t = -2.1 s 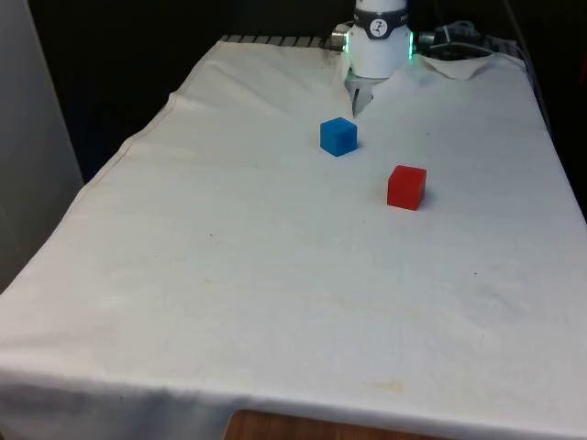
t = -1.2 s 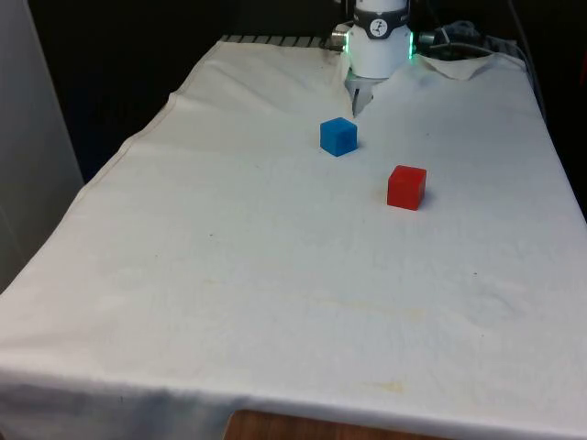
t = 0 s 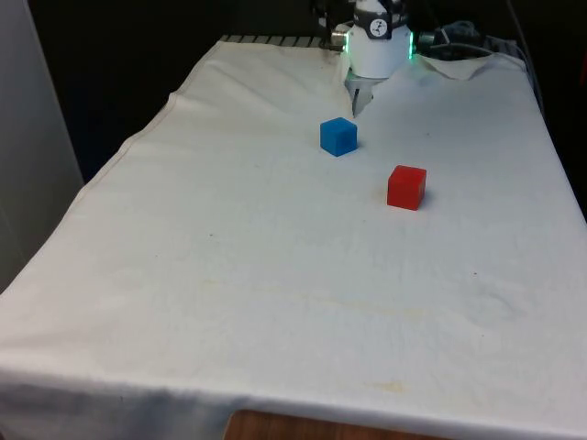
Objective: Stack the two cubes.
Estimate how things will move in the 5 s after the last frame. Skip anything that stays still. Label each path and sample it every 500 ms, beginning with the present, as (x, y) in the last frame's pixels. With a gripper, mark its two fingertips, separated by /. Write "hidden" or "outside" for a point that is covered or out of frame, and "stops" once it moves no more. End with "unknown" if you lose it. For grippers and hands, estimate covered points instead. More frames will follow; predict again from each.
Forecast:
blue cube: (338, 137) (338, 137) (338, 137) (338, 137) (338, 137) (338, 137) (338, 136) (338, 136) (339, 128) (338, 121) (339, 116)
black two-finger gripper: (328, 40)/(389, 38) (324, 59)/(381, 56) (325, 73)/(378, 72) (323, 90)/(374, 93) (321, 105)/(370, 111) (318, 118)/(364, 127) (318, 128)/(358, 138) (323, 135)/(350, 141) (322, 128)/(351, 134) (320, 121)/(350, 127) (320, 117)/(352, 123)

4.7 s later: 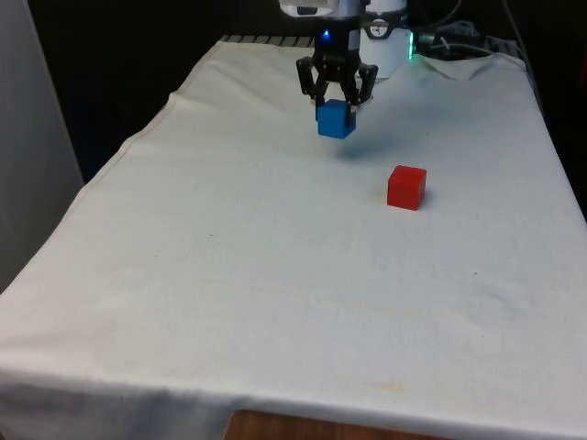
blue cube: (337, 119) (340, 115) (351, 114) (362, 114) (378, 117) (403, 124) (413, 134) (413, 146) (412, 156) (409, 160) (407, 161)
black two-finger gripper: (319, 119)/(349, 126) (321, 115)/(353, 121) (332, 116)/(366, 121) (343, 116)/(378, 120) (358, 119)/(395, 123) (382, 127)/(422, 131) (392, 137)/(431, 142) (392, 150)/(431, 154) (391, 159)/(430, 163) (388, 163)/(427, 166) (383, 162)/(430, 166)

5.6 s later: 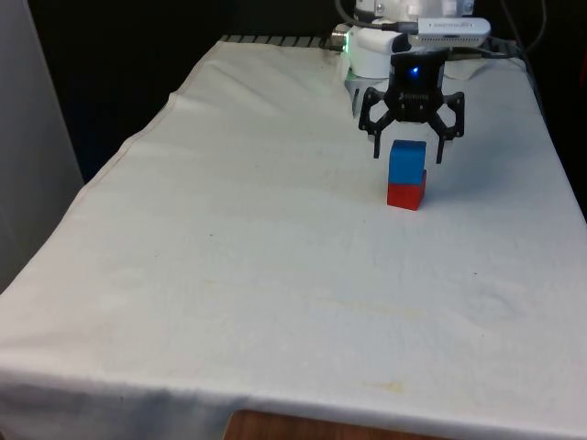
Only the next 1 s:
black two-finger gripper: (376, 158)/(438, 163) (376, 145)/(439, 150) (376, 113)/(442, 118)

